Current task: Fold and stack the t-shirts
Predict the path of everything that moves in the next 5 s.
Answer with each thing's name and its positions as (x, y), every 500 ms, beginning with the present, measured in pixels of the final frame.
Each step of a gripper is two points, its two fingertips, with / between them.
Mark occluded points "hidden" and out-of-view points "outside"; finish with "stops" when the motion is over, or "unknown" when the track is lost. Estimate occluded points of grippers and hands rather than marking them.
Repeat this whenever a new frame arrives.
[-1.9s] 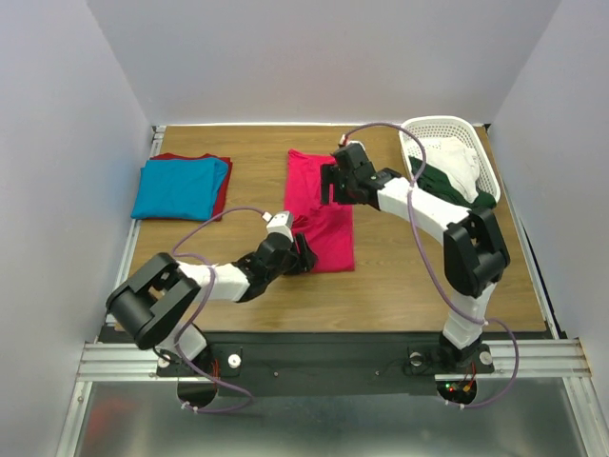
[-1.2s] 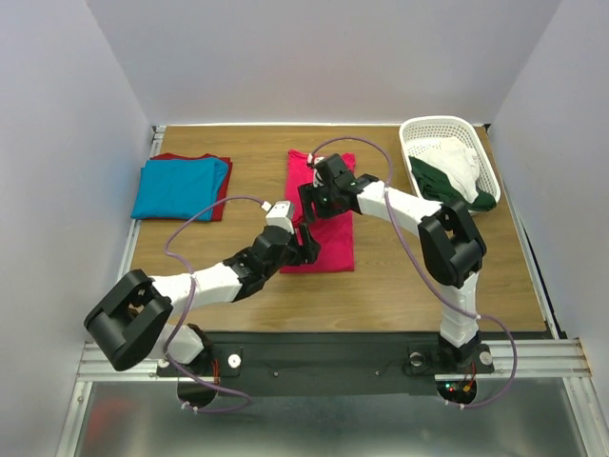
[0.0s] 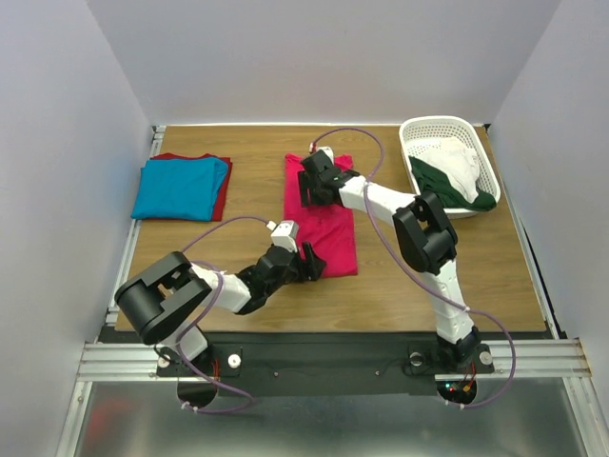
pink t-shirt: (319, 217) (318, 224) (318, 224) (318, 224) (318, 224) (318, 224) (318, 225) (319, 228) (320, 229) (323, 235) (327, 250)
robot's left gripper: (306, 263)/(326, 263) (301, 258)/(325, 259) (268, 233)/(295, 229) (271, 258)/(295, 254) (271, 266)/(295, 261) (270, 269)/(294, 265) (270, 273)/(293, 268) (274, 277)/(290, 274) (281, 284)/(290, 281) (288, 289)/(288, 289) (302, 307)/(302, 307)
robot's right gripper: (308, 200)/(331, 197) (319, 195)/(346, 194) (340, 239)/(367, 238) (346, 265)/(371, 266) (342, 268)/(360, 269) (346, 273)/(356, 275) (351, 280)/(351, 280) (353, 283)/(353, 283) (354, 283)/(354, 283) (357, 283)/(357, 283) (363, 303)/(363, 303)

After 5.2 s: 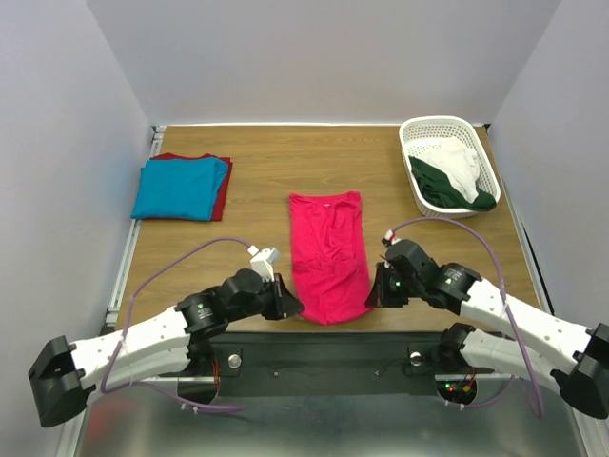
pink t-shirt: (328, 258) (327, 237) (329, 230) (329, 227) (329, 224) (328, 219) (323, 211) stops
robot's left gripper: (303, 305)/(303, 305) (303, 266)/(303, 266) (296, 236)/(296, 236) (296, 222)/(296, 222) (296, 209)/(296, 209) (292, 202)/(292, 202) (268, 185)/(291, 176) (276, 210)/(298, 202) (282, 221)/(302, 212) (284, 222)/(304, 213) (301, 219)/(320, 212)
robot's right gripper: (365, 305)/(365, 305) (365, 256)/(365, 256) (362, 225)/(362, 225) (366, 207)/(366, 207) (358, 194)/(358, 194) (354, 187)/(354, 187) (339, 165)/(369, 167) (339, 185)/(358, 185) (342, 210)/(342, 210) stops

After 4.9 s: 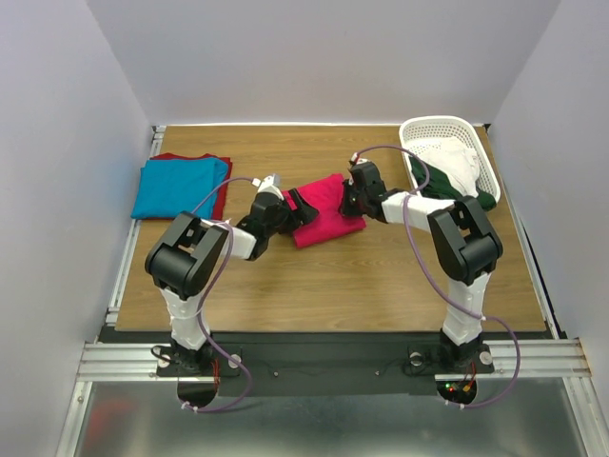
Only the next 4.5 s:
pink t-shirt: (323, 210) (326, 209) (311, 210) (281, 205) (242, 167) (209, 166) (192, 179) (185, 185) stops
robot's left gripper: (299, 220)/(318, 212) (311, 216)/(317, 214) (305, 218)/(306, 218) (269, 199)/(270, 199) (233, 156)/(235, 156) (206, 158)/(208, 159) (178, 173)/(181, 173) (126, 170)/(159, 166) (162, 148)/(200, 137) (273, 199)/(308, 200)
robot's right gripper: (339, 211)/(339, 211) (338, 213)/(338, 213) (339, 216)/(344, 216) (336, 194)/(361, 194) (337, 194)/(363, 193) (341, 192)/(368, 191) (343, 193)/(370, 192) (343, 197)/(372, 196) (345, 195)/(374, 193) (354, 198)/(384, 197)

